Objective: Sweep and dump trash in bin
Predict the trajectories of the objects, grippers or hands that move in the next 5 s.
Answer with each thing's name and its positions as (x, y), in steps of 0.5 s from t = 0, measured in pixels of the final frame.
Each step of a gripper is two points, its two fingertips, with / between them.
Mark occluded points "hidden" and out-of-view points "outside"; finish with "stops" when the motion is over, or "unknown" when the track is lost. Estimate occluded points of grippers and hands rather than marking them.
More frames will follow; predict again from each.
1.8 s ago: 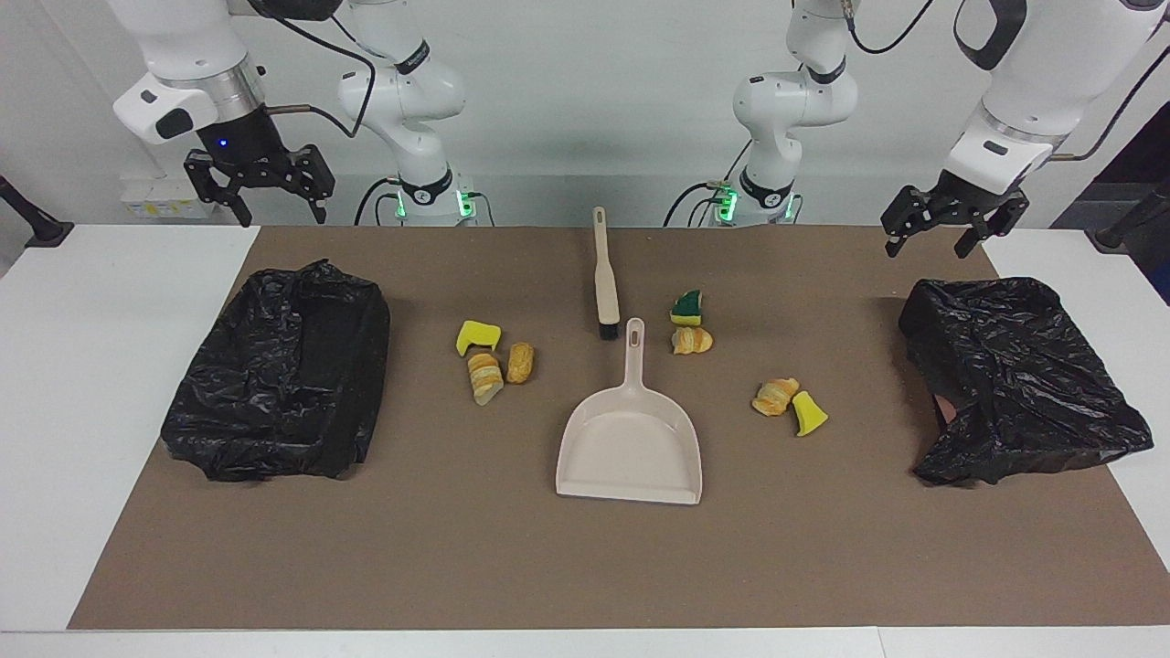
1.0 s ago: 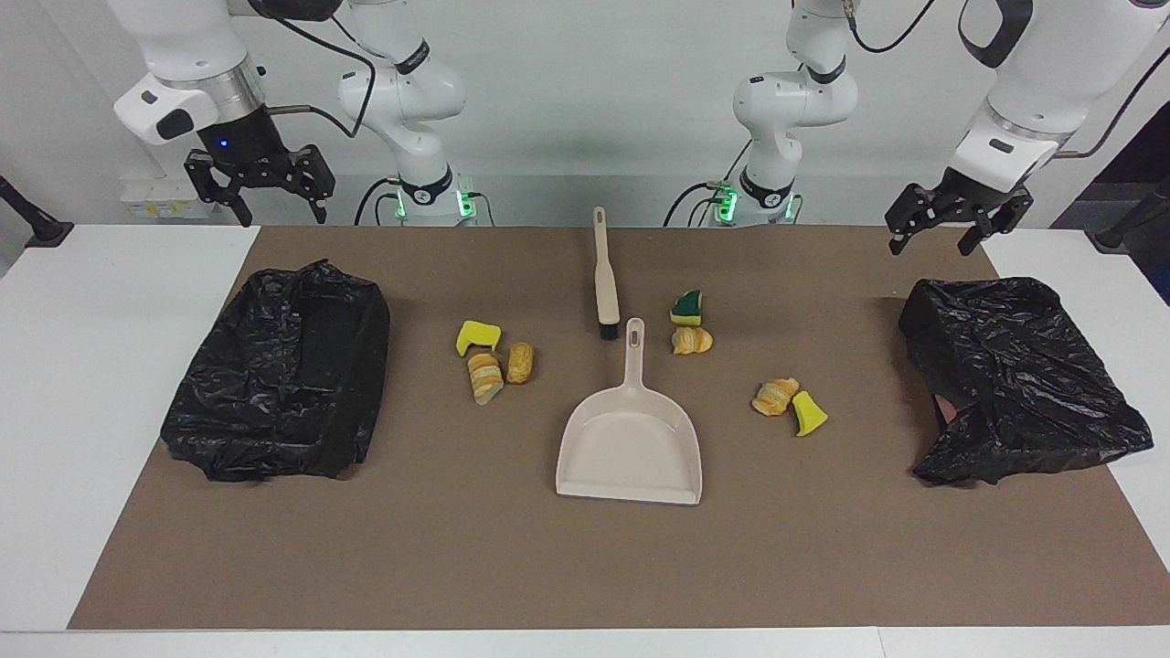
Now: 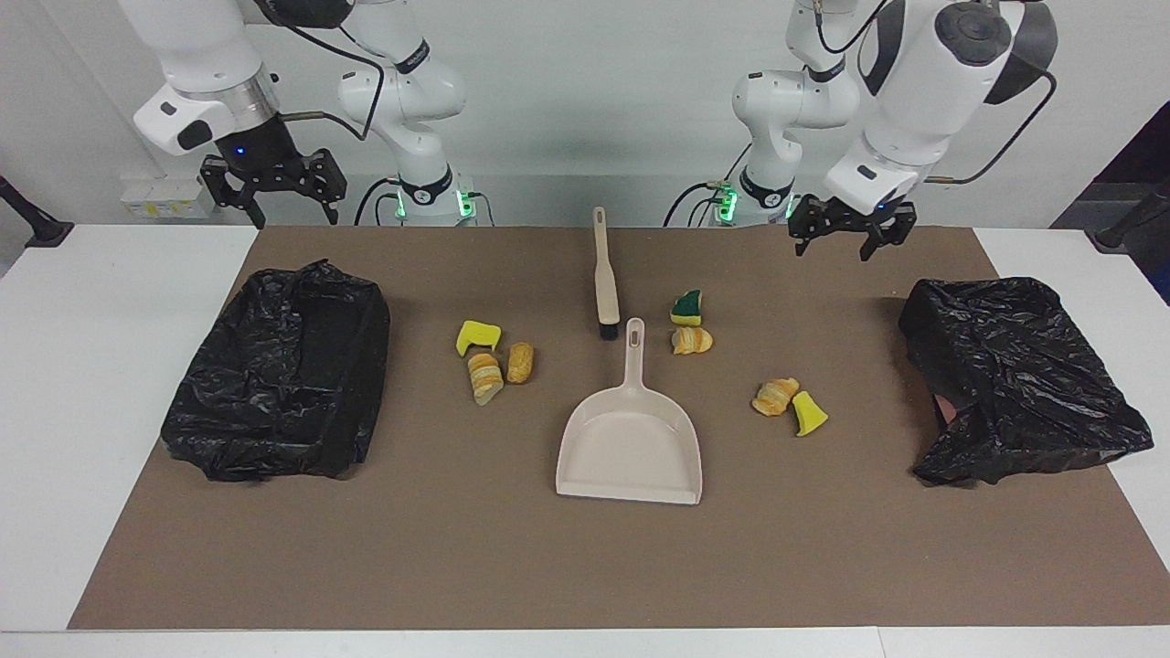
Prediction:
beige dustpan: (629, 433) (629, 433) (629, 433) (629, 433) (629, 433) (629, 433) (629, 433) (623, 438) (607, 415) (599, 370) (600, 338)
beige hand brush: (605, 276) (605, 276) (605, 276) (605, 276) (605, 276) hidden hidden hidden (693, 302) (748, 324) (820, 368)
robot's left gripper: (805, 252)/(865, 256) (706, 228)/(761, 233) (633, 233)/(682, 238) (579, 252)/(622, 256) (569, 252)/(611, 254) (584, 250)/(610, 251) (598, 251)/(610, 251) (621, 249)/(633, 248) (658, 257)/(670, 256) (728, 278)/(741, 277) (807, 324)/(821, 323)
robot's right gripper: (263, 224)/(331, 220) (342, 251)/(405, 247) (451, 300)/(508, 303) (511, 329)/(564, 334) (567, 342)/(618, 346) (604, 367)/(655, 368) (617, 353)/(661, 352) (625, 356)/(642, 356) (577, 341)/(594, 336) (517, 313)/(529, 301) (520, 310)/(525, 296)

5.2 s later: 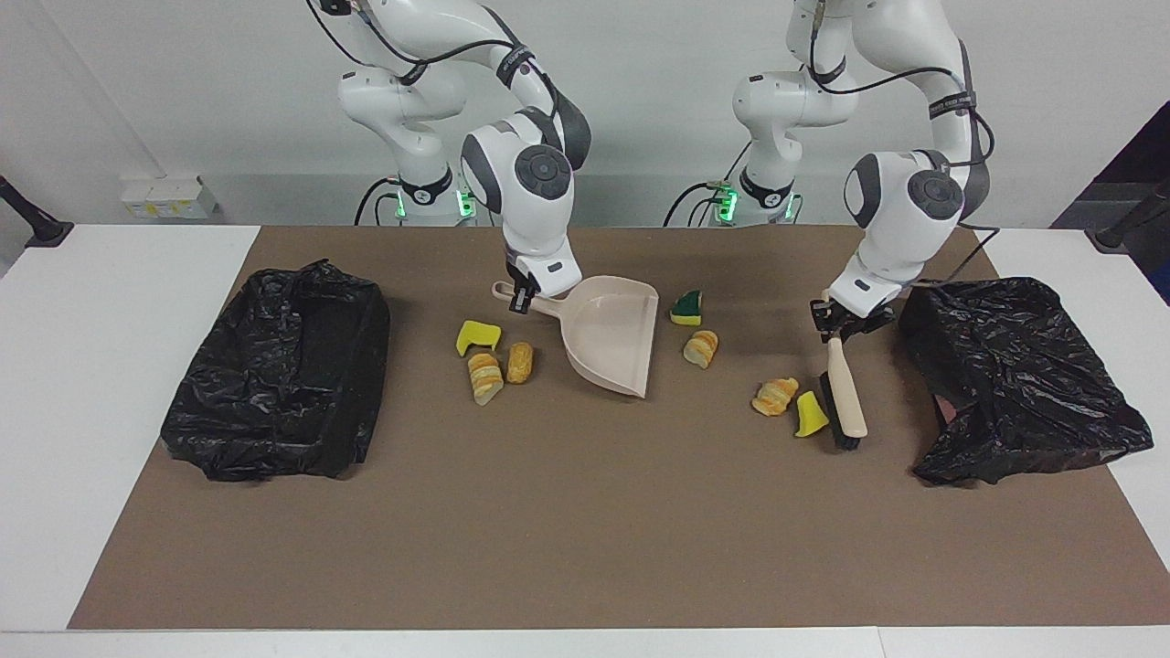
beige hand brush: (843, 386) (811, 380) (777, 360) (763, 332) (715, 312) (653, 302) (642, 302) (724, 340) (696, 352) (641, 327) (700, 355)
yellow and green sponge: (687, 307) (687, 307) (687, 307) (687, 307) (677, 307) (623, 298) stops
yellow and green sponge: (810, 413) (791, 416) (761, 402) (754, 388) (720, 375) (686, 368) (687, 352) (687, 351) (670, 347) (617, 318) (616, 320)
small croissant: (700, 347) (700, 347) (700, 347) (700, 347) (682, 344) (629, 352) (618, 353) (621, 353) (620, 353) (596, 339) (594, 340)
golden croissant: (775, 395) (764, 390) (742, 380) (730, 374) (694, 373) (663, 382) (658, 375) (656, 375) (653, 375) (604, 354) (605, 356)
robot's left gripper: (826, 339)/(839, 340) (798, 338)/(811, 340) (763, 317)/(776, 318) (751, 290)/(763, 290) (699, 274)/(710, 272) (640, 266)/(652, 266) (627, 259)/(639, 260) (708, 296)/(721, 296) (692, 313)/(704, 315) (646, 287)/(657, 292) (697, 314)/(710, 316)

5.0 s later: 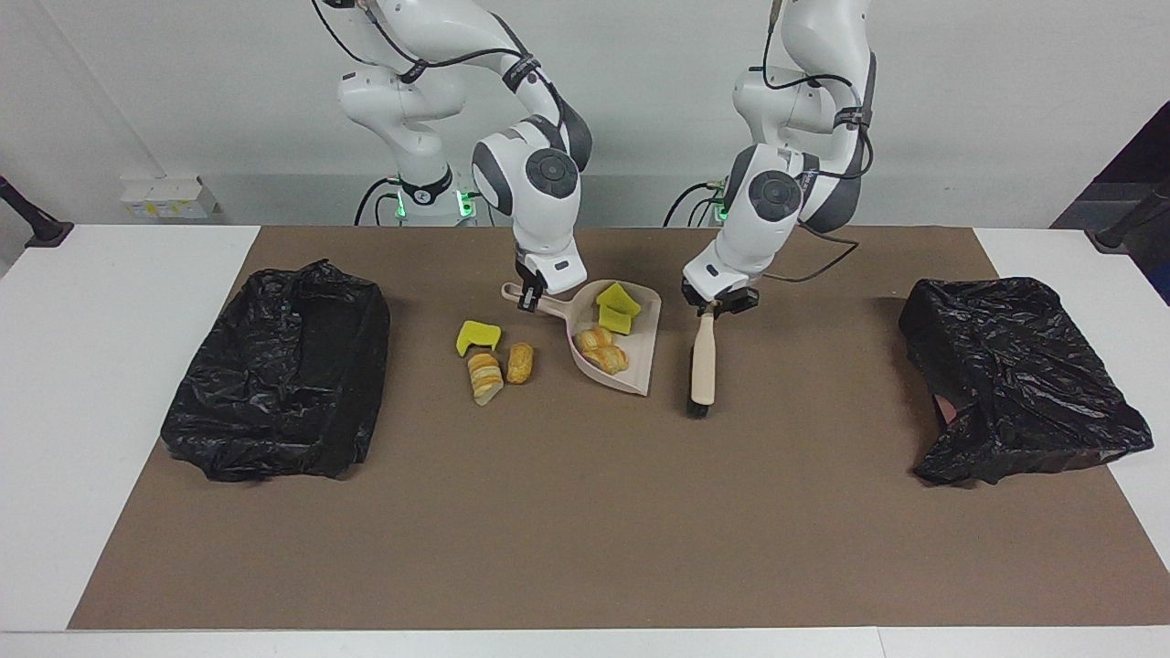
beige dustpan: (605, 331) (516, 329) (376, 319) (276, 319) (239, 318) (229, 305) (207, 274) (240, 265) (399, 305) (551, 342) (642, 418)
beige hand brush: (704, 356) (715, 348) (678, 313) (660, 298) stops
yellow and green sponge: (618, 298) (536, 293) (405, 281) (310, 286) (289, 290) (308, 291) stops
yellow and green sponge: (616, 320) (529, 315) (392, 305) (294, 308) (277, 310) (308, 312) (319, 316) stops
small croissant: (594, 340) (501, 335) (359, 326) (260, 327) (249, 330) (284, 334) (290, 333) (277, 340) stops
golden croissant: (605, 356) (512, 357) (368, 350) (271, 350) (267, 351) (305, 357) stops
robot's left gripper: (701, 315)/(714, 317) (713, 315)/(725, 315) (658, 272)/(670, 271) (646, 271)/(658, 270) (688, 314)/(733, 309) (781, 330)/(831, 327) (857, 314)/(911, 316) (886, 274)/(945, 275) stops
robot's right gripper: (530, 310)/(534, 297) (443, 298)/(451, 284) (277, 282)/(288, 268) (158, 276)/(171, 262) (130, 288)/(136, 272) (117, 288)/(120, 271) (98, 233)/(103, 214) (127, 216)/(134, 198) (317, 235)/(332, 224) (511, 255)/(528, 251) (619, 339)/(637, 335)

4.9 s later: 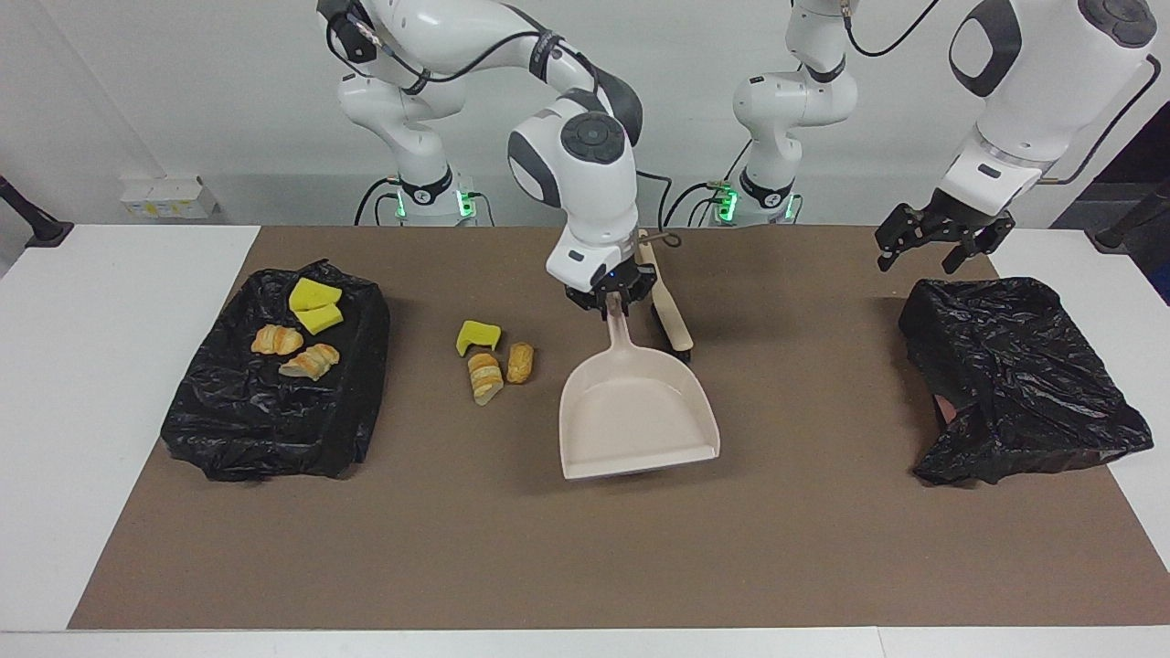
beige dustpan: (634, 406) (667, 458) (669, 464) (669, 464) (669, 464) (669, 464) (669, 464) (664, 463) (663, 464) (698, 450) (734, 434)
beige hand brush: (665, 300) (665, 300) (665, 300) (665, 300) (665, 300) (665, 300) (651, 296) (597, 286) (508, 295) (470, 314) (435, 333)
robot's left gripper: (887, 266)/(947, 267) (887, 266)/(947, 267) (887, 266)/(947, 267) (882, 266)/(942, 268) (779, 307)/(838, 311) (667, 360)/(721, 364) (642, 373)/(694, 376) (638, 380)/(670, 381) (646, 382)/(663, 383) (690, 382)/(708, 384) (776, 348)/(794, 357)
robot's right gripper: (603, 315)/(621, 312) (637, 374)/(654, 370) (636, 369)/(669, 362) (641, 284)/(685, 272) (629, 277)/(668, 263) (636, 276)/(660, 268) (635, 275)/(646, 272) (586, 248)/(599, 246) (502, 243)/(516, 244) (423, 283)/(437, 283) (423, 291)/(436, 290)

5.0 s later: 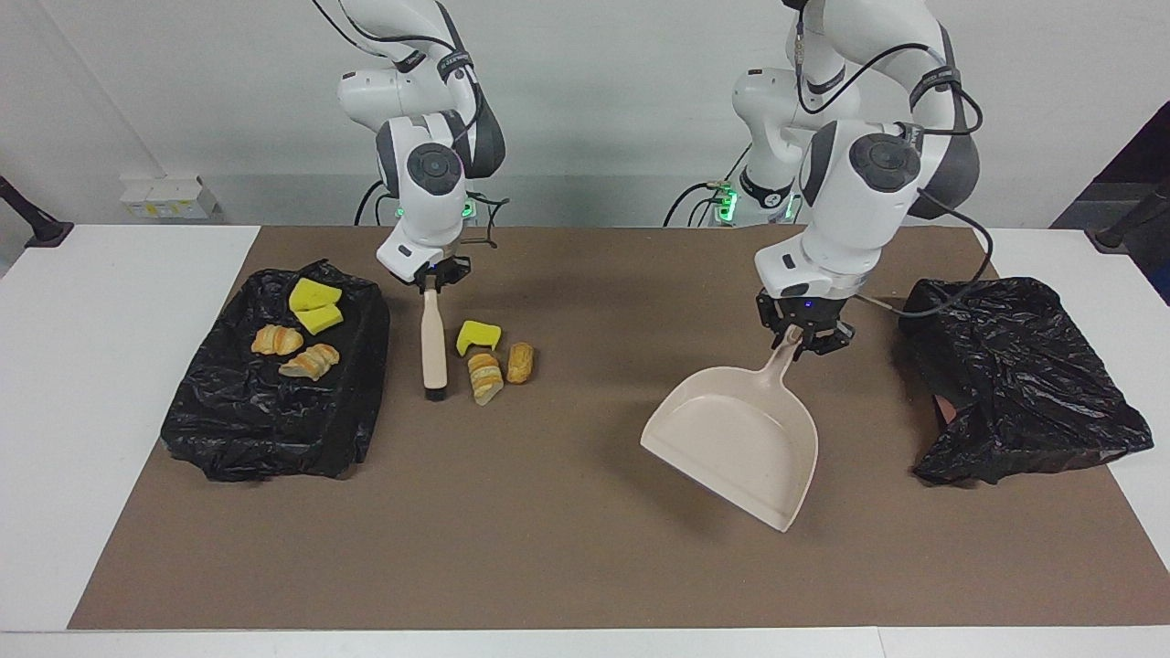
beige dustpan: (737, 433) (719, 382) (668, 353) (647, 344) (643, 348) (686, 374) (760, 381) (853, 368) (944, 345) (1019, 329) (1070, 334)
beige hand brush: (433, 334) (464, 334) (499, 329) (565, 311) (602, 290) (585, 266) (598, 261) (607, 272) stops
yellow and green sponge: (479, 336) (494, 333) (526, 327) (577, 320) (622, 324) (656, 343) (724, 347) (813, 334) (901, 311) (973, 298) (1016, 303)
striped croissant: (484, 377) (488, 377) (522, 375) (587, 369) (636, 375) (684, 403) (758, 414) (853, 402) (943, 377) (1020, 359) (1067, 367)
brown bread roll: (519, 362) (519, 362) (546, 355) (604, 339) (652, 338) (694, 361) (767, 368) (858, 355) (947, 333) (1022, 317) (1063, 323)
robot's left gripper: (781, 346)/(798, 355) (796, 326)/(807, 340) (739, 316)/(744, 330) (706, 303)/(710, 316) (708, 317)/(712, 329) (762, 344)/(769, 357) (839, 351)/(847, 367) (938, 341)/(948, 357) (1035, 316)/(1046, 332) (1120, 293)/(1132, 307) outside
robot's right gripper: (424, 290)/(438, 290) (459, 290)/(471, 290) (497, 288)/(509, 288) (555, 282)/(567, 281) (597, 253)/(610, 250) (571, 221)/(585, 219) (598, 226)/(610, 225) (601, 246)/(612, 246) (590, 250)/(623, 248) (540, 294)/(590, 292) (414, 323)/(470, 321)

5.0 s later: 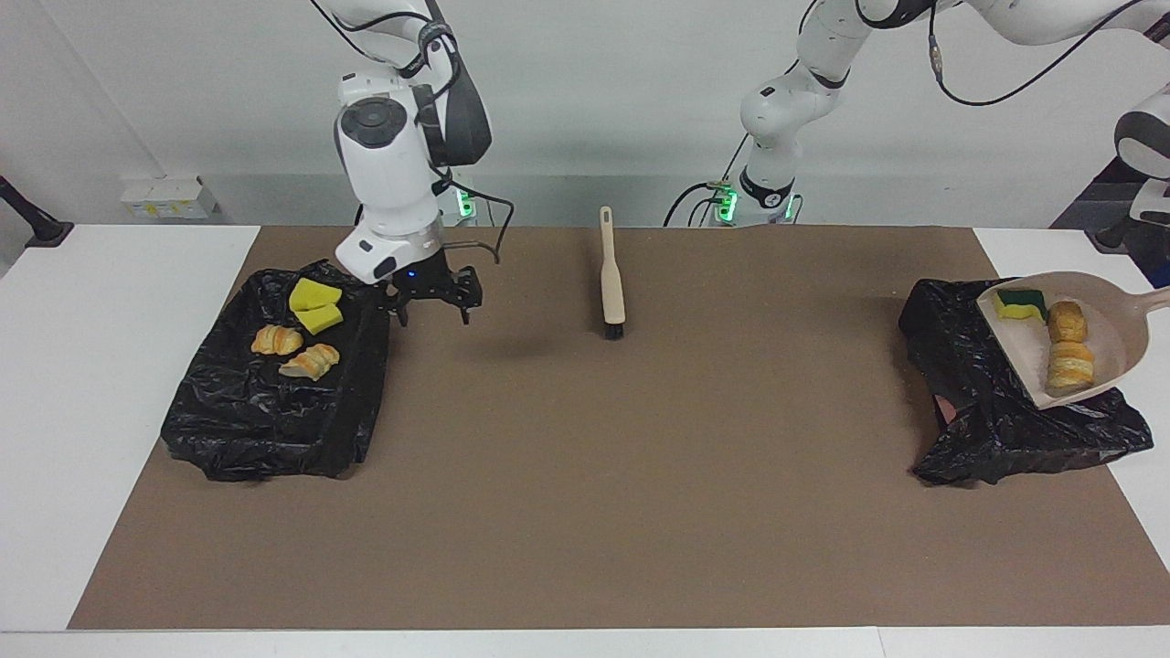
beige dustpan: (1073, 334) (1087, 329) (1118, 289) (1039, 323) (929, 361) (822, 371) (702, 378) (628, 419) (619, 425) stops
yellow and green sponge: (1018, 303) (997, 316) (1000, 318) hidden (1000, 318) stops
striped croissant: (1069, 367) (1030, 384) (999, 384) (1000, 384) hidden (1000, 384) stops
brown bread roll: (1066, 324) (1035, 340) (1038, 363) hidden (1038, 364) stops
robot's left gripper: outside outside outside (1133, 243)/(1152, 255) (958, 268)/(980, 275) (801, 278)/(820, 278) (683, 291)/(701, 292) (617, 341)/(634, 342) (608, 350)/(624, 351) (614, 341)/(656, 341) (693, 345)/(747, 341)
robot's right gripper: (406, 322)/(462, 320) (290, 277)/(353, 276) (239, 224)/(307, 220) (238, 221)/(305, 219) (238, 216)/(306, 213) stops

